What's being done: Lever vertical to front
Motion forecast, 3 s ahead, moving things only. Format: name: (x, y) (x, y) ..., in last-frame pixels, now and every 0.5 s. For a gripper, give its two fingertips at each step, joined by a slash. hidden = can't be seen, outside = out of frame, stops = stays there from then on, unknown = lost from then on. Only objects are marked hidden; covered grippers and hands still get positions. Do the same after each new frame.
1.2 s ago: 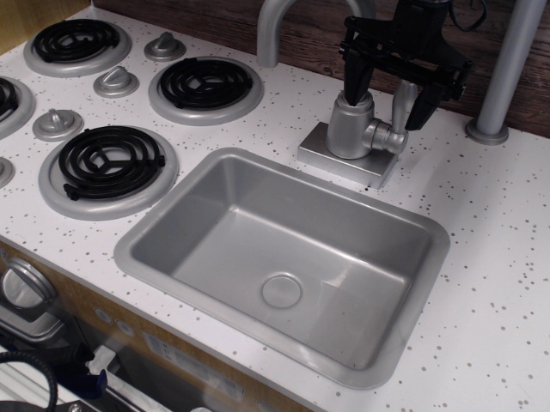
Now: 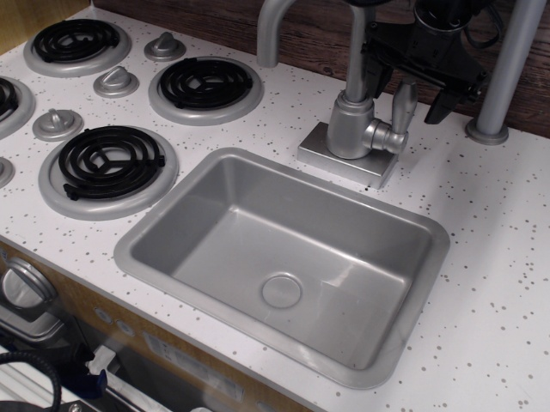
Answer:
silver faucet lever: (401, 113) (398, 121) (395, 128) (392, 136) (387, 148) (386, 156) (387, 156)
black robot gripper: (373, 97)/(431, 123) (372, 113)/(421, 133) (371, 129)/(411, 144) (370, 144)/(401, 155) (365, 164)/(394, 173) (357, 169)/(394, 181) (341, 155)/(401, 174)

